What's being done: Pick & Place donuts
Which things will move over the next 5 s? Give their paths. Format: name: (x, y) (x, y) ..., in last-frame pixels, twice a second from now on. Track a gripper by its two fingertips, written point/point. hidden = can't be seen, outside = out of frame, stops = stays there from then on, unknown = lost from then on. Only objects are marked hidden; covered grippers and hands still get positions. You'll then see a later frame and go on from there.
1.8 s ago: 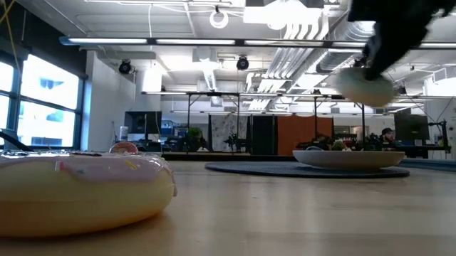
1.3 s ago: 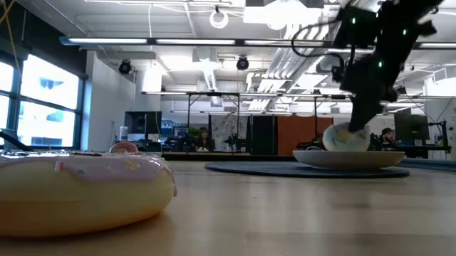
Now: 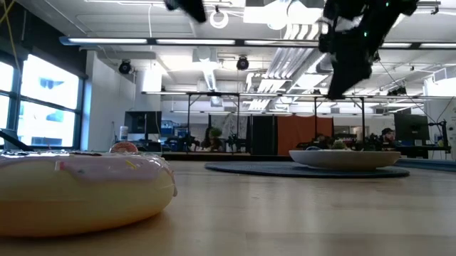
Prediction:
pink sprinkled donut: (78, 193) (79, 193) (81, 193) (101, 184) (188, 149) (274, 113) (326, 92) (327, 99) (323, 134) (318, 148) (319, 147)
robot's left gripper: (203, 25)/(197, 4) (171, 115)/(157, 104) (133, 160)/(121, 158) (136, 164)/(112, 160) (167, 163)/(161, 164) (303, 86)/(306, 85) (328, 70)/(328, 69) (315, 108)/(318, 107) (305, 136)/(317, 134) (306, 116)/(318, 112) (267, 65)/(276, 60)
robot's right gripper: (330, 101)/(332, 102) (315, 63)/(315, 68) (318, 58)/(316, 64) (315, 57)/(314, 63) (315, 52)/(314, 58) (335, 47)/(333, 52) (339, 40)/(341, 42) (335, 32)/(336, 36) (335, 31)/(335, 35) (336, 31)/(336, 36) (340, 29)/(338, 34)

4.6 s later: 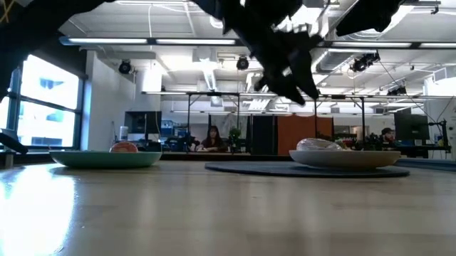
white iced donut: hidden hidden hidden hidden hidden hidden hidden hidden (182, 63) (300, 52) (307, 39)
robot's left gripper: (303, 104)/(315, 100) (256, 53)/(264, 49) outside (77, 45)/(59, 43) outside outside outside outside (201, 78)/(203, 76) (304, 62)/(305, 59) (310, 52)/(311, 49)
robot's right gripper: (336, 32)/(337, 36) (340, 28)/(339, 34) (342, 22)/(339, 29) (307, 40)/(303, 48) (285, 26)/(280, 34) (285, 26)/(280, 34) (285, 26)/(281, 34) (286, 26)/(281, 35) (296, 27)/(290, 35) (348, 15)/(334, 14) (335, 24)/(322, 19)

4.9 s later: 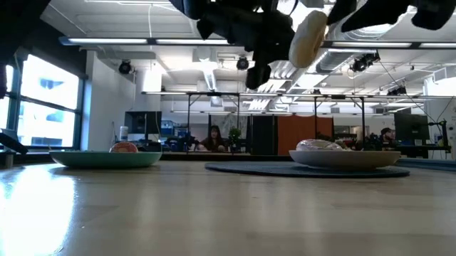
white iced donut: (308, 39) (304, 38) (305, 38) (305, 38) (304, 35) (306, 37) (311, 47) (336, 77) (356, 108) (357, 140) (355, 146)
robot's left gripper: (310, 54)/(311, 51) (305, 55)/(306, 52) (306, 54)/(307, 51) (306, 54)/(307, 52) (306, 52)/(307, 49) (309, 49)/(310, 46) (309, 55)/(312, 42) (302, 79)/(313, 59) (301, 81)/(313, 62) (302, 79)/(314, 59) (304, 77)/(314, 57)
robot's right gripper: (342, 30)/(328, 24) (334, 17)/(321, 14) (327, 5)/(316, 1) (342, 2)/(329, 1) outside (325, 21)/(302, 16) (327, 40)/(317, 37) (343, 81)/(340, 80) (352, 96)/(352, 95) (358, 136)/(358, 134) (353, 131)/(351, 124)

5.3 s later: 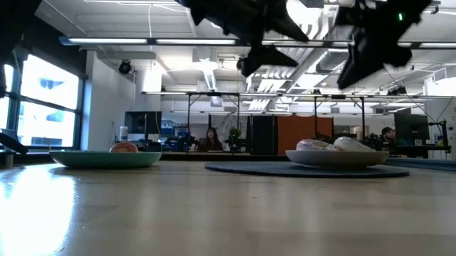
robot's left gripper: (298, 64)/(308, 42) (218, 14)/outside outside (136, 34)/(128, 16) (113, 30)/(101, 12) (109, 52)/(97, 37) (113, 68)/(101, 54) (113, 70)/(101, 55) (113, 70)/(101, 56) (114, 71)/(103, 57) (111, 80)/(100, 68)
robot's right gripper: (341, 93)/(340, 87) (356, 17)/(356, 20) (363, 8)/(359, 16) (371, 32)/(366, 40) (381, 20)/(374, 29) (381, 21)/(374, 29) (381, 19)/(374, 30) (384, 16)/(376, 28) (401, 2)/(383, 15) (405, 10)/(386, 22) (407, 31)/(387, 43)

